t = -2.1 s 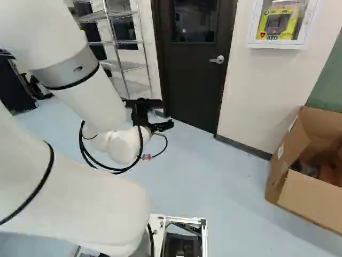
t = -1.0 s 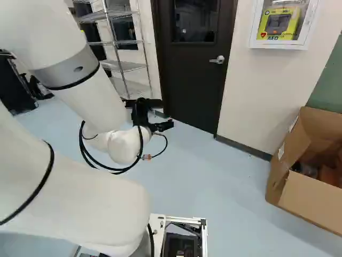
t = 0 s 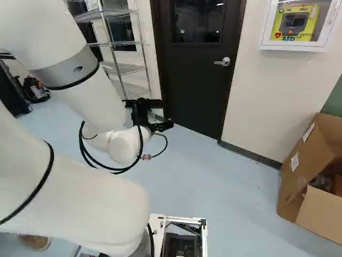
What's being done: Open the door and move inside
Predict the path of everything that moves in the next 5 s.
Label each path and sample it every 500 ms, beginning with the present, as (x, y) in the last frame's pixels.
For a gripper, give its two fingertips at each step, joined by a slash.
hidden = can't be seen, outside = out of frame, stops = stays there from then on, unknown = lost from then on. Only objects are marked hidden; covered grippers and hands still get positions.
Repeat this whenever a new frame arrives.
dark door with window and silver lever handle: (197, 63) (190, 64) (183, 66) (169, 68) (154, 70) (140, 73) (128, 77) (124, 79) stops
black robot gripper: (146, 118)/(170, 119) (146, 118)/(170, 119) (146, 118)/(170, 119) (146, 118)/(170, 119) (146, 118)/(170, 119) (146, 118)/(170, 119) (146, 118)/(170, 119) (146, 118)/(170, 119) (146, 117)/(170, 119) (147, 114)/(171, 115) (149, 107)/(172, 108)

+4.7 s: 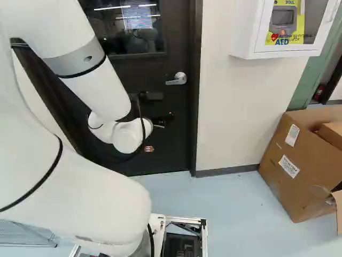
black robot gripper: (148, 112)/(171, 113) (150, 104)/(172, 105) (152, 96)/(174, 97) (154, 87)/(175, 88) (153, 78)/(174, 79) (152, 70)/(172, 71) (152, 66)/(172, 66) (153, 66)/(172, 66) (154, 70)/(173, 70) (154, 76)/(172, 76) (155, 81)/(172, 81)

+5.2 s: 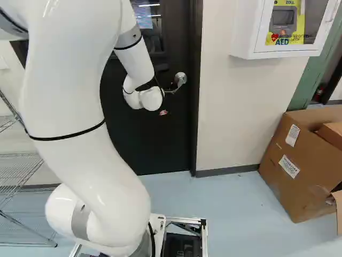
dark door with window and silver lever handle: (124, 81) (124, 81) (123, 80) (123, 80) (123, 80) (123, 80) (123, 80) (122, 79) (121, 79) (120, 78) (119, 77)
black robot gripper: (156, 82)/(173, 83) (159, 87)/(175, 87) (160, 89)/(176, 90) (160, 88)/(176, 90) (160, 87)/(176, 88) (160, 86)/(176, 87) (161, 85)/(175, 86) (161, 84)/(175, 85) (161, 84)/(175, 84) (161, 82)/(173, 83) (160, 82)/(172, 82)

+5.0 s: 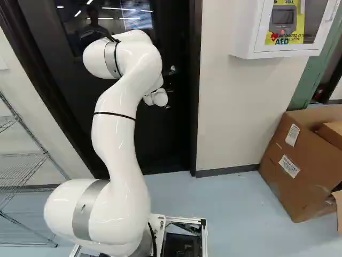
black robot gripper: (160, 82)/(172, 82) (159, 82)/(171, 83) (158, 84)/(170, 85) (156, 86)/(170, 86) (155, 88)/(170, 89) (154, 91)/(171, 92) (153, 94)/(172, 95) (153, 98)/(173, 99) (153, 100)/(173, 102) stops

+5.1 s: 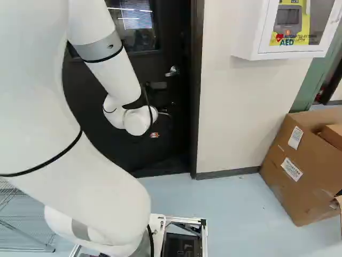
dark door with window and silver lever handle: (118, 78) (113, 81) (111, 83) (111, 86) (113, 88) (115, 89) (115, 89) (115, 89) (115, 89) (114, 89) (112, 88)
black robot gripper: (152, 102)/(173, 103) (152, 102)/(173, 103) (152, 102)/(173, 103) (152, 102)/(173, 103) (152, 102)/(173, 103) (152, 102)/(173, 103) (152, 101)/(172, 102) (150, 101)/(170, 102) (147, 102)/(167, 103) (144, 102)/(163, 104) (140, 101)/(158, 103)

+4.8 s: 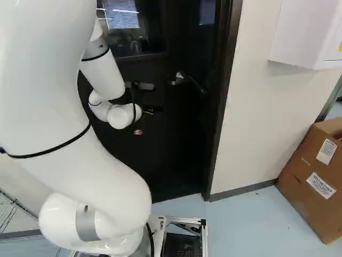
dark door with window and silver lever handle: (113, 88) (111, 87) (107, 87) (103, 86) (98, 85) (93, 85) (87, 85) (82, 85) (77, 85) (72, 85) (67, 86)
black robot gripper: (142, 102)/(161, 104) (137, 100)/(154, 102) (131, 99)/(148, 101) (125, 97)/(141, 99) (119, 96)/(135, 98) (113, 94)/(128, 96) (107, 94)/(121, 95) (102, 93)/(116, 94) (98, 93)/(111, 94) (93, 93)/(106, 94) (90, 93)/(103, 94)

